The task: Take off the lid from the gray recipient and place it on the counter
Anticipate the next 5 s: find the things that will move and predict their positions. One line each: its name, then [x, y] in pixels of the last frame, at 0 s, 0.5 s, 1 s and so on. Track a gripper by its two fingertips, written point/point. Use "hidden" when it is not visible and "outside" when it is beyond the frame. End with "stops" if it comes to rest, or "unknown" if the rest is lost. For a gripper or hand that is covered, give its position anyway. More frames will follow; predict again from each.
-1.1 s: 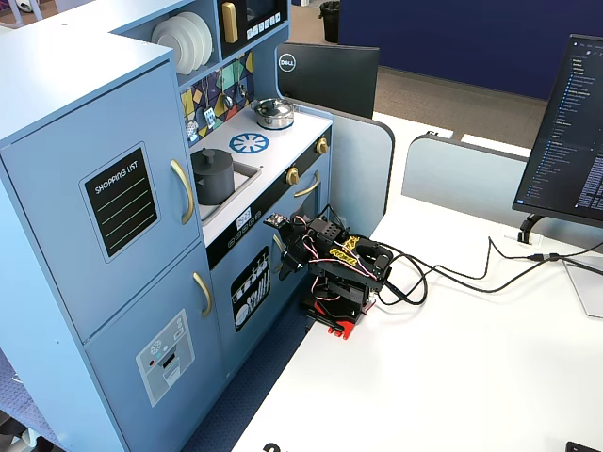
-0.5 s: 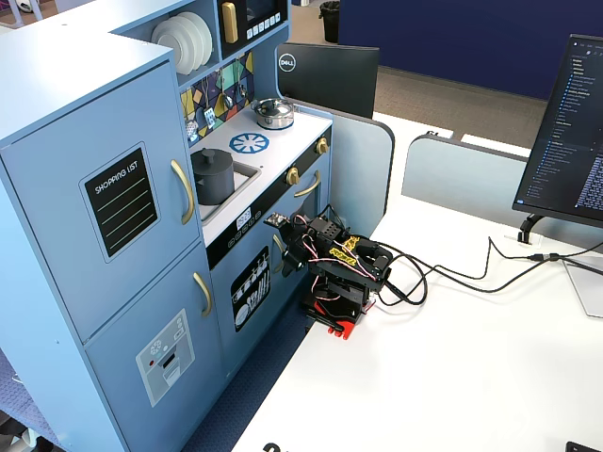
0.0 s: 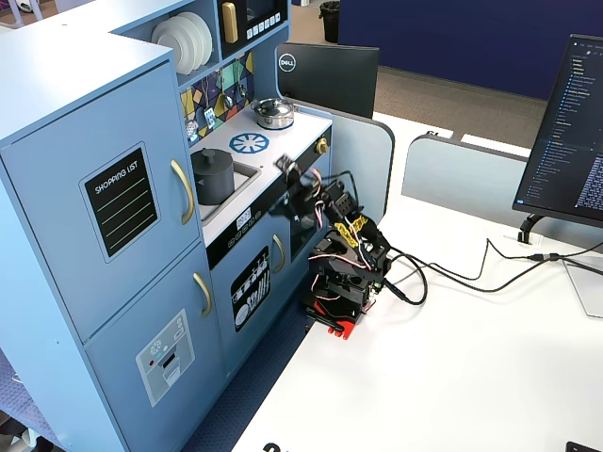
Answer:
gray pot lid: [210, 161] [210, 161] [210, 161] [210, 161] [210, 161] [210, 161] [219, 145] [267, 137] [269, 146] [268, 151] [268, 154]
black robot gripper: [269, 213]/[270, 211] [244, 175]/[252, 167] [226, 165]/[237, 156] [213, 163]/[226, 153] [204, 163]/[215, 154] [199, 160]/[203, 154] [208, 142]/[212, 137] [259, 132]/[264, 130] [261, 142]/[266, 140] [256, 146]/[267, 143] [253, 147]/[269, 145]

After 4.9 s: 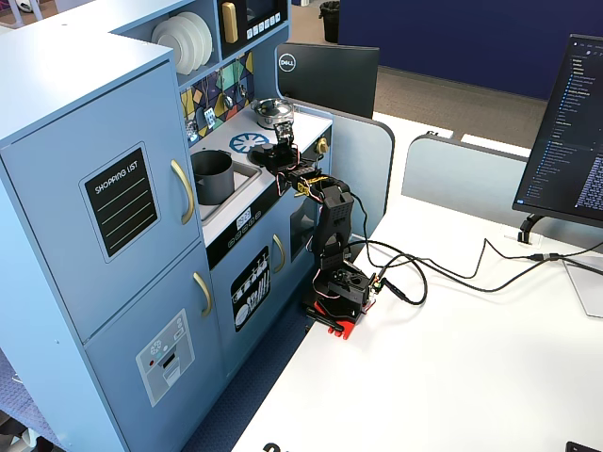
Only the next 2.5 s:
black robot gripper: [253, 149]/[268, 146] [253, 140]/[273, 139] [266, 199]/[272, 198] [273, 235]/[275, 234] [278, 262]/[280, 261] [281, 279]/[283, 277]

